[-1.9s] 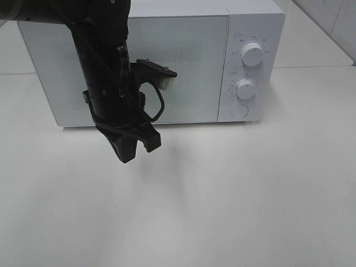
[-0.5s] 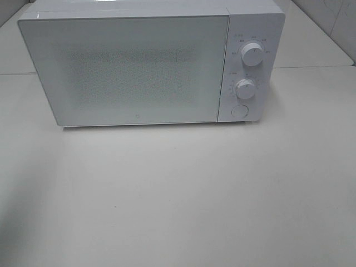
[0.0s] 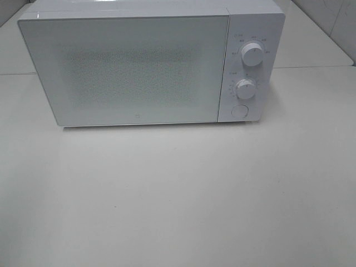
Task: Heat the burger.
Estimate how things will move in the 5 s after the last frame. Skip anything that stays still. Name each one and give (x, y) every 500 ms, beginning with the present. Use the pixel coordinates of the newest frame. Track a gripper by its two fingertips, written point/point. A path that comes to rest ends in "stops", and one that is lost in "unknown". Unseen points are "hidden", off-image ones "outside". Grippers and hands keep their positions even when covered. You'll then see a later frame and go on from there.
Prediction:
right gripper: outside outside outside outside outside outside (290, 61)/(313, 55) (258, 82)/(280, 81) (233, 91)/(260, 91) stops

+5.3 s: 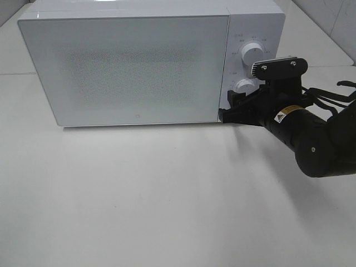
right gripper: (230, 95)/(258, 95) (230, 90)/(258, 88) (228, 91)/(257, 87) (235, 90)/(256, 87) (236, 88)/(255, 89) (240, 82)/(250, 97) (245, 81)/(246, 100) (244, 77)/(243, 101) (230, 69)/(234, 98) (206, 69)/(220, 85) (210, 83)/(231, 84)

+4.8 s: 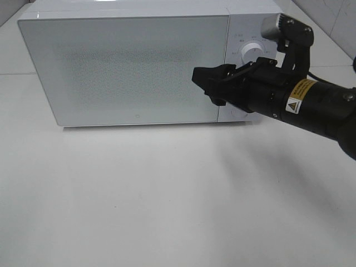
right gripper: (195, 75)/(214, 77) (234, 95)/(258, 95) (273, 116)/(302, 113) (311, 136)/(347, 132) (347, 115)/(354, 112) outside outside outside outside outside outside

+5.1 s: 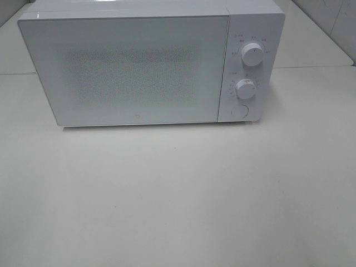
right gripper: outside outside outside (308, 64)/(316, 54) (274, 84)/(282, 78) (241, 104)/(247, 103) (236, 111)/(241, 111) (238, 113)/(241, 115) (239, 115)/(241, 118) (235, 117)/(238, 121) (233, 112)/(236, 115)

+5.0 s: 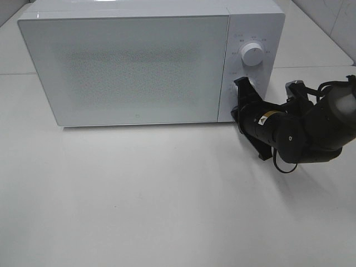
white microwave door: (131, 71) (131, 71) (127, 77) (105, 105) (84, 123) (74, 128) stops
right gripper: (233, 112)/(236, 115) (233, 111)/(236, 115) (233, 111)/(236, 115) (233, 111)/(236, 114) (236, 114)/(238, 118) (228, 118)/(233, 119) (227, 127)/(232, 125) (233, 138)/(239, 136) (240, 150)/(245, 147) (219, 146)/(224, 140) (179, 132)/(183, 122)

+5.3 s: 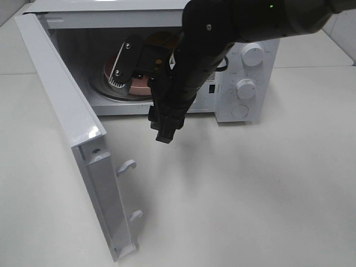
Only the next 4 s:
pink plate: (147, 71) (147, 71) (147, 71) (147, 71) (147, 71) (147, 71) (147, 71) (146, 71) (140, 66)
burger: (164, 58) (164, 58) (164, 58) (164, 58) (164, 58) (164, 58) (164, 58) (163, 58) (158, 55)
right gripper: (156, 123)/(159, 111) (150, 107)/(153, 92) (147, 98)/(151, 79) (143, 99)/(147, 77) (142, 101)/(146, 80) (142, 101)/(146, 81) (143, 100)/(146, 83) (142, 95)/(143, 87) (139, 90)/(140, 84)

